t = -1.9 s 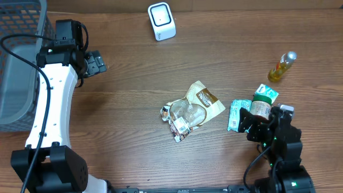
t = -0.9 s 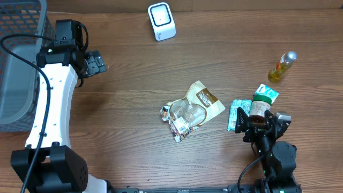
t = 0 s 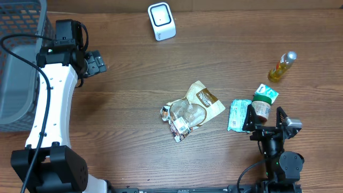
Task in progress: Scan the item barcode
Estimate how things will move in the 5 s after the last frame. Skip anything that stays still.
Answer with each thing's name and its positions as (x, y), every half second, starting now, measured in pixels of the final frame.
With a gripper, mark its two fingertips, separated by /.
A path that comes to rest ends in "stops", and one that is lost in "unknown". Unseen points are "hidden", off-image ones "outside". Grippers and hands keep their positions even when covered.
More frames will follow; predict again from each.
robot's left gripper: (70, 77)/(97, 66) (70, 77)/(97, 66) (70, 77)/(97, 66) (70, 77)/(97, 66) (70, 77)/(97, 66) (70, 76)/(97, 66) (43, 73)/(76, 57) (54, 75)/(88, 61) (80, 135)/(109, 125) (84, 149)/(111, 141) (87, 134)/(113, 125)
robot's right gripper: (251, 106)/(276, 107) (244, 108)/(273, 106) stops

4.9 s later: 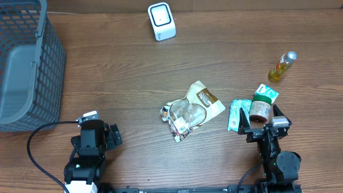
robot's left gripper: (85, 138)/(111, 129) (92, 130)/(116, 122) (93, 133)/(118, 125) (91, 128)/(116, 121) (92, 120)/(119, 117) (85, 116)/(114, 113) (81, 114)/(111, 112) stops

